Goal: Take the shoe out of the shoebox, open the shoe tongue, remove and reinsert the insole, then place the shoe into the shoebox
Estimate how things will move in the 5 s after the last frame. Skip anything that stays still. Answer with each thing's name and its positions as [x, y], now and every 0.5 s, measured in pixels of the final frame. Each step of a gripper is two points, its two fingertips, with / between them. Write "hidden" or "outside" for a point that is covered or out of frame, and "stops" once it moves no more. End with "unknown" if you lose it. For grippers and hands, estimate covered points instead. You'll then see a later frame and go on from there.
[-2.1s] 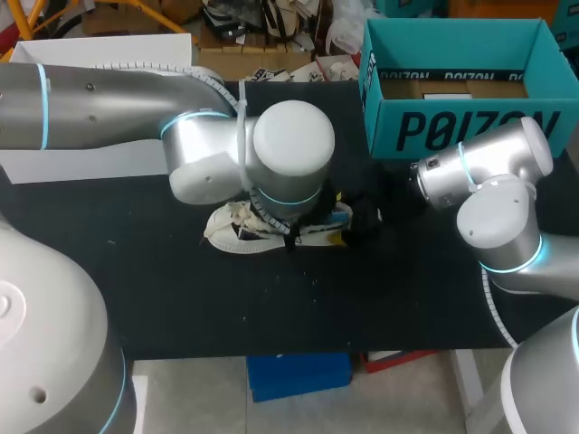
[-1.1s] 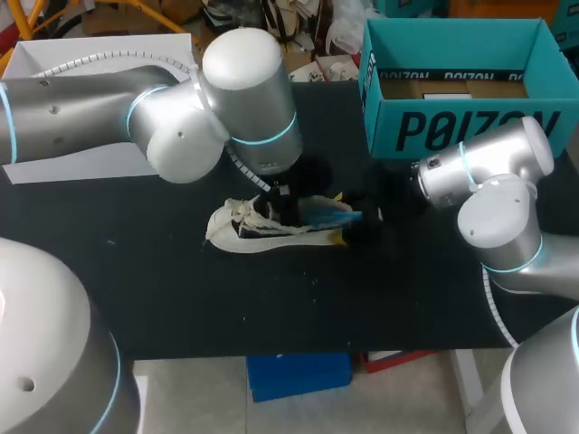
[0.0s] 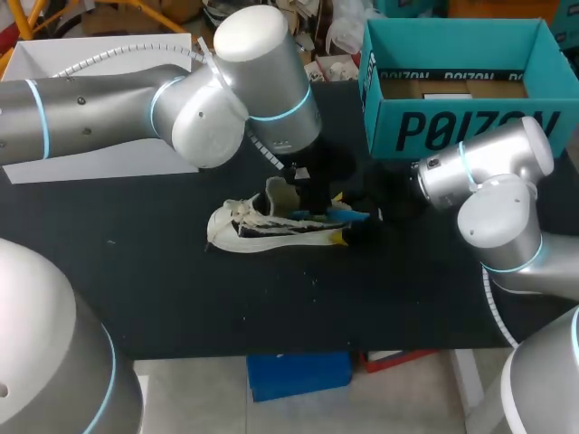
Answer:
blue and white insole: [308, 218] [309, 216] [309, 207] [313, 177] [319, 159] [321, 152] [335, 117] [345, 96] [343, 91] stops
robot's left gripper: [331, 200]/[330, 210] [341, 204]/[340, 211] [338, 199]/[337, 202] [338, 163]/[337, 165] [329, 122]/[329, 124] [330, 122]/[329, 124] [332, 81]/[331, 82] [341, 55]/[340, 57] [335, 52]/[334, 55] stops
robot's right gripper: [330, 237]/[331, 210] [330, 237]/[331, 210] [330, 237]/[331, 210] [330, 237]/[331, 210] [330, 237]/[331, 210] [330, 237]/[331, 210] [330, 237]/[331, 210] [330, 237]/[331, 210] [331, 237]/[332, 207] [352, 227]/[348, 190] [357, 216]/[347, 180]

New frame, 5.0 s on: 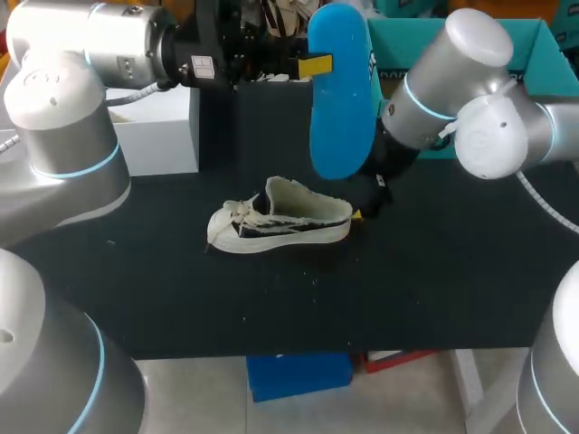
robot's right gripper: [357, 216]/[347, 180] [350, 214]/[340, 178] [345, 216]/[335, 181] [341, 217]/[331, 182] [335, 215]/[326, 182] [335, 216]/[326, 182] [340, 223]/[332, 189] [340, 227]/[333, 195] [341, 229]/[333, 198] [344, 218]/[336, 185] [333, 207]/[322, 172]

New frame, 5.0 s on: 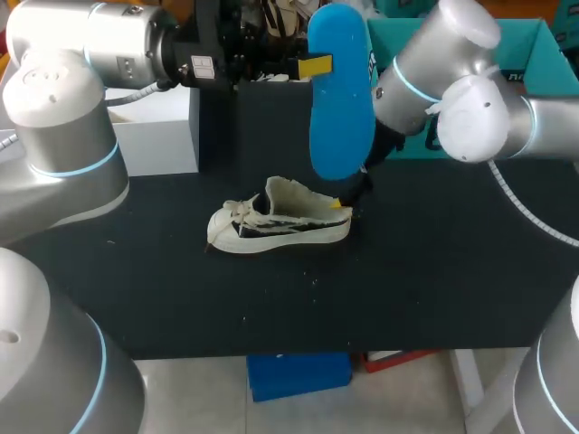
black and white canvas shoe: [280, 219] [280, 219] [280, 219] [280, 219] [280, 219] [280, 218] [285, 210] [293, 200] [301, 188] [302, 176] [301, 181]
robot's right gripper: [333, 207]/[322, 172] [317, 213]/[303, 180] [303, 212]/[289, 182] [305, 212]/[295, 183] [304, 211]/[293, 182] [298, 203]/[294, 194] [296, 199]/[295, 198] [309, 193]/[309, 193] [318, 172]/[318, 172] [320, 166]/[320, 165] [318, 175]/[318, 175]

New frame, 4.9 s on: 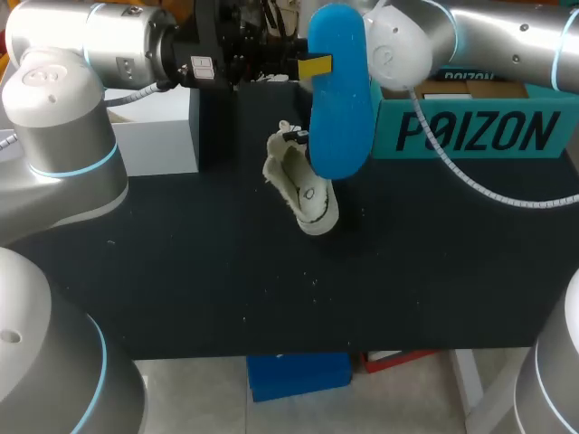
black and white canvas shoe: [301, 179] [299, 189] [299, 196] stops
blue and white insole: [341, 92] [341, 92] [341, 92] [341, 92] [341, 92] [341, 92] [341, 92] [341, 89] [337, 101] [340, 109] [338, 133]
robot's left gripper: [334, 53]/[333, 55] [334, 53]/[334, 55] [334, 53]/[334, 55] [334, 53]/[334, 55] [334, 53]/[334, 55] [334, 53]/[334, 55] [334, 53]/[334, 55] [335, 55]/[335, 58] [340, 78]/[340, 82] [342, 82]/[342, 86] [351, 142]/[350, 146]
robot's right gripper: [318, 172]/[319, 172] [315, 190]/[315, 190] [316, 197]/[321, 196] [307, 180]/[342, 185] [315, 154]/[353, 166] [326, 153]/[357, 170] [333, 134]/[352, 161] [343, 131]/[350, 162] stops

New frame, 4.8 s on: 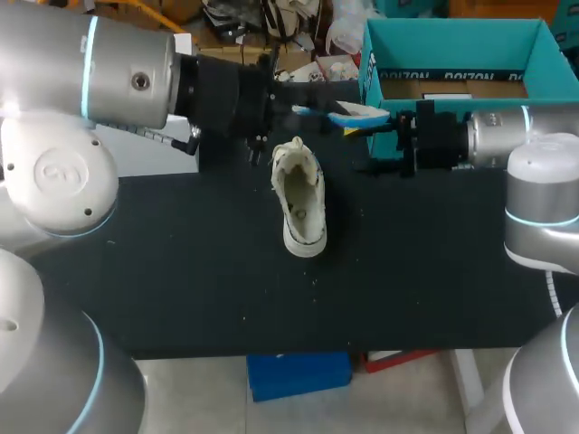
blue and white insole: [342, 114] [332, 162] [320, 189] [311, 208] [307, 215] [304, 209] [308, 186] [311, 170] stops
robot's left gripper: [352, 108]/[351, 111] [341, 174]/[340, 177] [320, 220]/[319, 222] [322, 230]/[321, 232] [316, 248]/[315, 250] [310, 244]/[310, 246] [314, 213]/[313, 214] [318, 194]/[317, 195] stops
robot's right gripper: [344, 132]/[350, 163] [344, 132]/[350, 163] [344, 132]/[350, 163] [344, 132]/[350, 163] [344, 132]/[350, 163] [344, 132]/[350, 163] [344, 132]/[350, 163] [344, 132]/[350, 163] [337, 141]/[341, 169] [323, 145]/[327, 170] [318, 153]/[320, 162]

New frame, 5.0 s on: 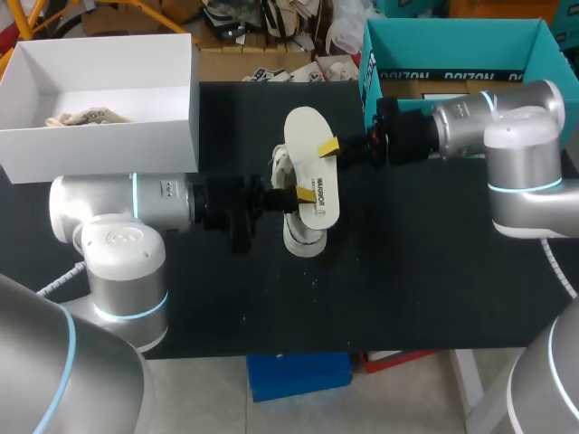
robot's left gripper: [318, 193]/[317, 195] [318, 193]/[317, 194] [312, 172]/[296, 192] [311, 159]/[277, 187] [322, 166]/[279, 185] [342, 160]/[294, 175] [346, 179]/[294, 188] [345, 174]/[294, 183] [342, 151]/[293, 160] [333, 126]/[285, 135] [327, 105]/[280, 113]

